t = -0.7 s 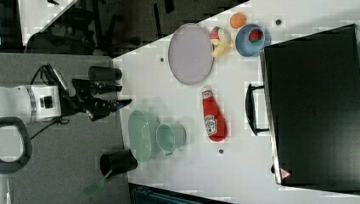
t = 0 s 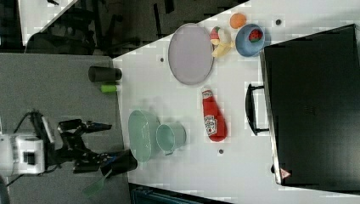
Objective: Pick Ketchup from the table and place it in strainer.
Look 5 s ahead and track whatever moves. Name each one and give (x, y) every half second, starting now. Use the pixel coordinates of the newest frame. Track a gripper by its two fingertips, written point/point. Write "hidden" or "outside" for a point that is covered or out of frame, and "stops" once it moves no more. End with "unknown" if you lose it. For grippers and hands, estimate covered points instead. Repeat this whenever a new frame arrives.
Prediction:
red ketchup bottle: (214, 116) (214, 116) (214, 116) (214, 116) (212, 113) (211, 111) (191, 113) (157, 117) (128, 122) (122, 126) (122, 131)
black robot gripper: (111, 127)/(116, 157) (152, 122)/(165, 136) (175, 119)/(191, 120) (182, 116)/(199, 110) (193, 116)/(208, 112) (204, 117)/(217, 116) (191, 121)/(202, 120) (159, 125)/(170, 125) (131, 130)/(142, 130) (125, 134)/(134, 134) (124, 138)/(133, 138)

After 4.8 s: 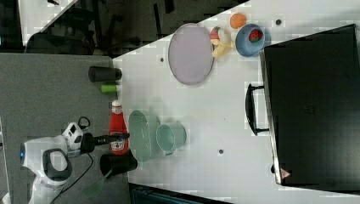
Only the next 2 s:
red ketchup bottle: (118, 129) (129, 134) (140, 139) (144, 140) (145, 140)
black robot gripper: (121, 137)/(129, 136) (130, 140)/(138, 141) (139, 144)/(147, 145) (122, 136)/(133, 141) (98, 125)/(110, 133)

